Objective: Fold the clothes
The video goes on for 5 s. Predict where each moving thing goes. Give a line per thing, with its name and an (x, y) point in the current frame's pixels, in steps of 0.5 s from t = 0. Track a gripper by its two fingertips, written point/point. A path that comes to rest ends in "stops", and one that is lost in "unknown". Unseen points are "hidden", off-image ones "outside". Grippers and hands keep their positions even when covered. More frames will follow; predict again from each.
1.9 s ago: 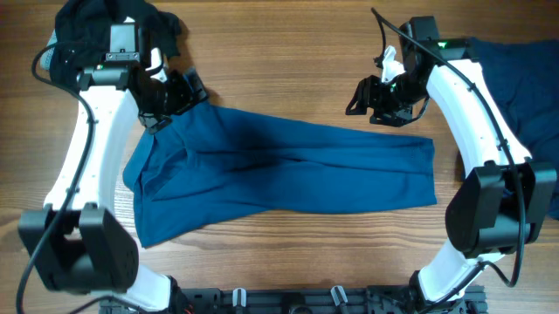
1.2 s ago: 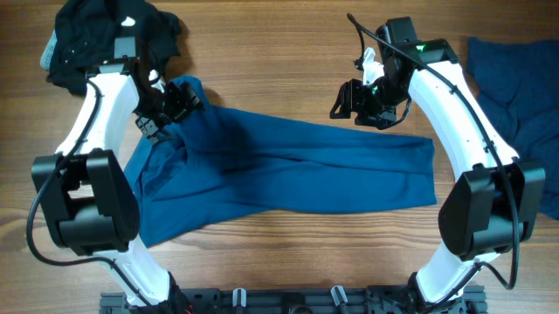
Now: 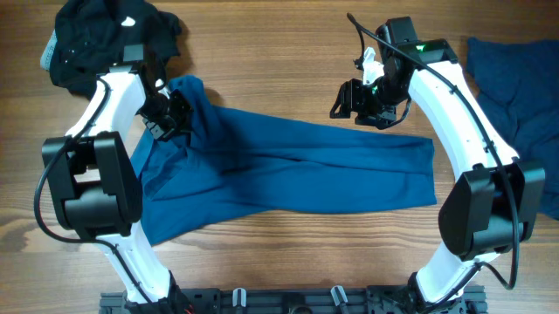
robot's left gripper: (192, 130)/(192, 130) (192, 134)/(192, 134) (184, 131)/(184, 131) (177, 125)/(177, 125) (172, 114)/(172, 114) (172, 122)/(172, 122) (170, 125)/(170, 125) (171, 140)/(171, 140) (155, 139)/(170, 129) (161, 117)/(196, 96) (163, 101)/(201, 94)
robot's right gripper: (333, 115)/(355, 121) (333, 115)/(356, 120) (333, 115)/(356, 120) (334, 115)/(358, 121) (334, 115)/(358, 121) (334, 115)/(358, 121) (334, 115)/(358, 121) (333, 128)/(358, 134) (325, 130)/(347, 136) (305, 137)/(328, 140) (304, 137)/(326, 141)

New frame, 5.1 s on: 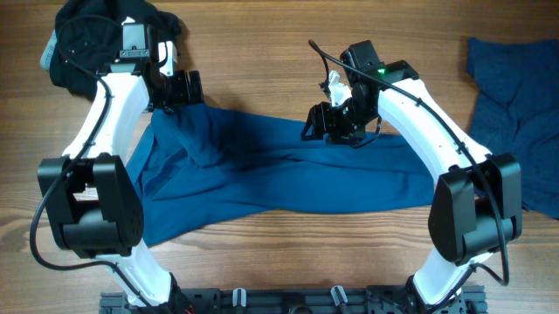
robot's left gripper: (163, 100)/(201, 94) (164, 111)/(194, 106) (170, 108)/(188, 105) (169, 106)/(188, 103) (175, 105)/(180, 105) (168, 108)/(181, 106) (155, 109)/(170, 106) (163, 107)/(178, 104) (165, 107)/(179, 105) (164, 109)/(179, 107) (169, 112)/(178, 110)

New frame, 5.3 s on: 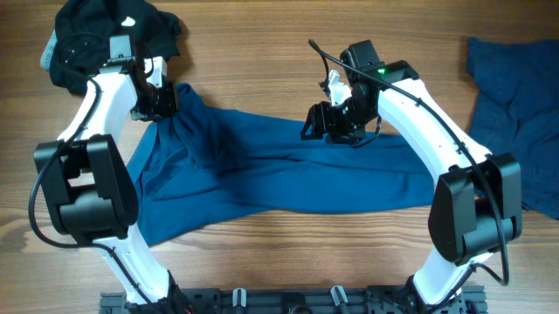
robot's left gripper: (171, 111)/(175, 110) (168, 109)/(176, 108) (171, 107)/(171, 107) (163, 91)/(164, 91) (161, 91)/(165, 91) (166, 118)/(177, 114) (168, 119)/(178, 115) (169, 109)/(176, 106) (169, 112)/(177, 108) (174, 124)/(183, 120) (175, 121)/(181, 119)

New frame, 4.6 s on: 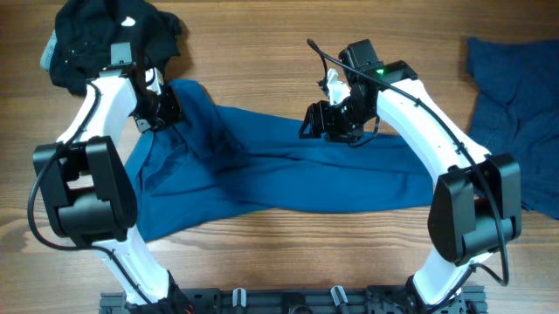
robot's left gripper: (174, 123)/(183, 119) (175, 121)/(181, 118) (180, 122)/(180, 122) (176, 116)/(176, 116) (169, 114)/(169, 114) (164, 114)/(165, 113) (167, 135)/(193, 120) (185, 133)/(210, 121) (195, 131)/(204, 126) (199, 129)/(199, 129) (194, 122)/(194, 122)

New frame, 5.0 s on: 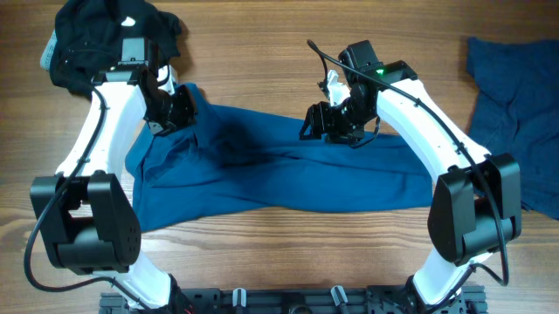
robot's left gripper: (194, 122)/(194, 122) (184, 138)/(184, 138) (161, 157)/(185, 144) (139, 149)/(176, 124) (151, 157)/(193, 132) (216, 154)/(246, 141) (266, 142)/(286, 133) (276, 144)/(298, 134) (274, 143)/(301, 131) stops
robot's right gripper: (302, 137)/(325, 140) (302, 137)/(325, 140) (302, 137)/(325, 141) (315, 142)/(335, 146) (356, 155)/(402, 169) (378, 130)/(399, 139) (376, 133)/(376, 133) (390, 153)/(394, 155) (418, 160)/(428, 167) (425, 153)/(462, 172) (408, 166)/(443, 182)

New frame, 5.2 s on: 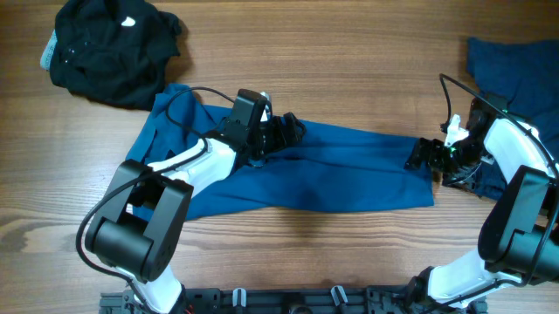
blue shirt: (259, 162) (259, 162) (259, 162) (258, 162) (257, 162) (268, 164) (279, 165) (262, 164) stops
robot's left gripper: (274, 142)/(303, 129) (274, 142)/(303, 129) (274, 141)/(303, 129) (274, 141)/(303, 129) (273, 142)/(302, 129) (269, 145)/(300, 134) (253, 137)/(289, 130) (245, 137)/(282, 129) (245, 138)/(281, 130) (239, 140)/(277, 131) (239, 144)/(277, 135)
robot's right gripper: (406, 166)/(441, 182) (401, 157)/(433, 170) (398, 154)/(427, 166) (391, 165)/(407, 172) (400, 173)/(401, 174) (432, 158)/(433, 159) (407, 159)/(409, 159) (348, 163)/(350, 163) (309, 158)/(340, 164) (321, 135)/(365, 143) (348, 166)/(349, 166)

